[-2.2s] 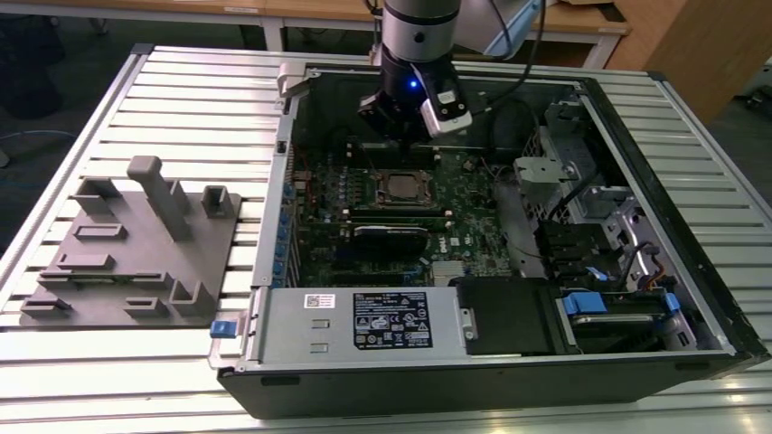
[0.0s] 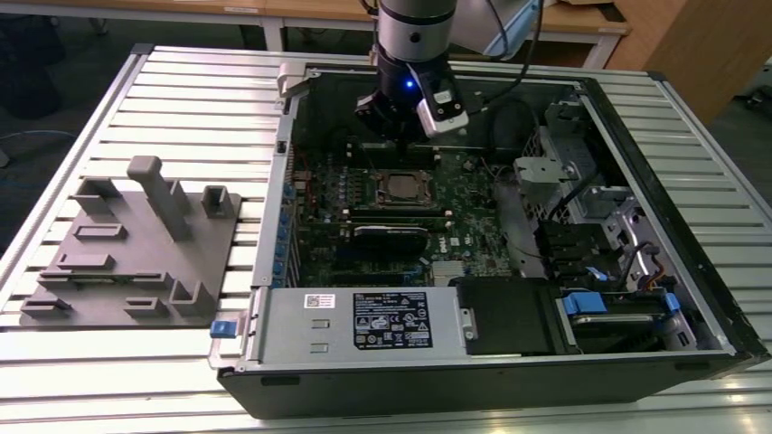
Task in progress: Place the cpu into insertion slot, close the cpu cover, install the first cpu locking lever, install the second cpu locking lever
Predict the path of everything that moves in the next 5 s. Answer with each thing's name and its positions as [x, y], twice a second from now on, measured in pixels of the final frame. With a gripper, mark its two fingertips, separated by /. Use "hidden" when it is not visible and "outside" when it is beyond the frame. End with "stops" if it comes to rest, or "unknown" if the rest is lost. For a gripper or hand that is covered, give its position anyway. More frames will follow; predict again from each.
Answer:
gripper: [400, 158]/[399, 158] [399, 158]/[399, 158] [398, 158]/[397, 158] [397, 158]/[397, 158] [396, 158]/[396, 158] [393, 158]/[392, 158] [389, 158]/[389, 158] [385, 158]/[384, 158] [381, 158]/[381, 158] stops

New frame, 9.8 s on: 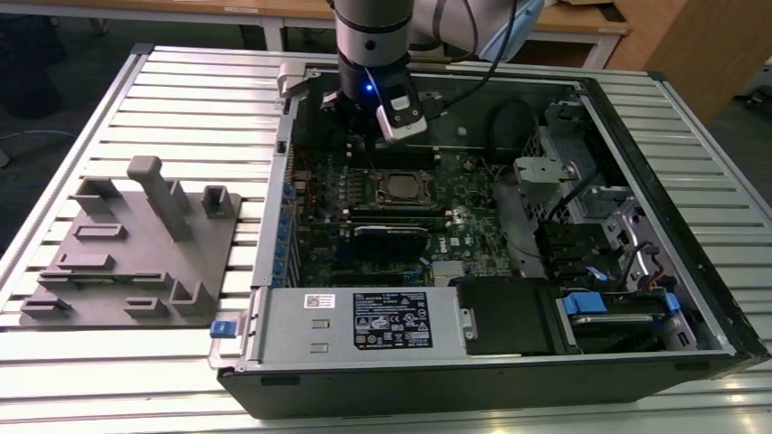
gripper: [370, 150]/[370, 150] [370, 150]/[370, 150] [370, 149]/[370, 149] [368, 149]/[368, 149] [367, 149]/[366, 149] [364, 149]/[363, 149] [360, 150]/[360, 149] [357, 150]/[357, 150] stops

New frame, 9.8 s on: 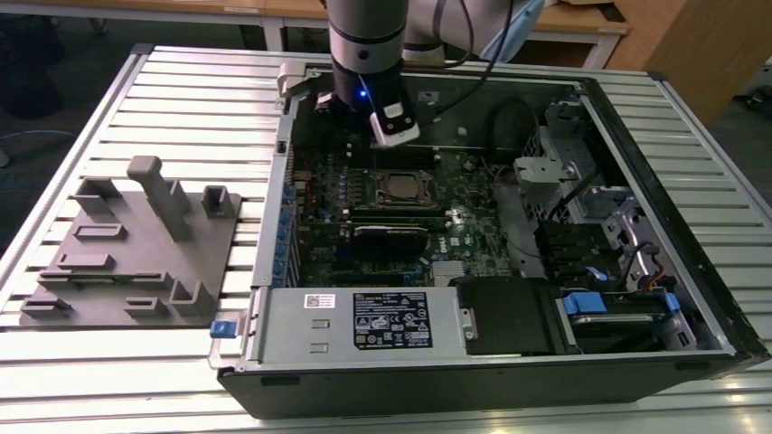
metal cpu locking lever: [374, 151] [375, 151] [377, 151] [378, 151] [389, 156] [397, 160] stops
gripper: [366, 148]/[366, 148] [369, 148]/[368, 148] [369, 148]/[368, 148] [371, 148]/[370, 148] [376, 148]/[375, 148] [380, 148]/[380, 148] stops

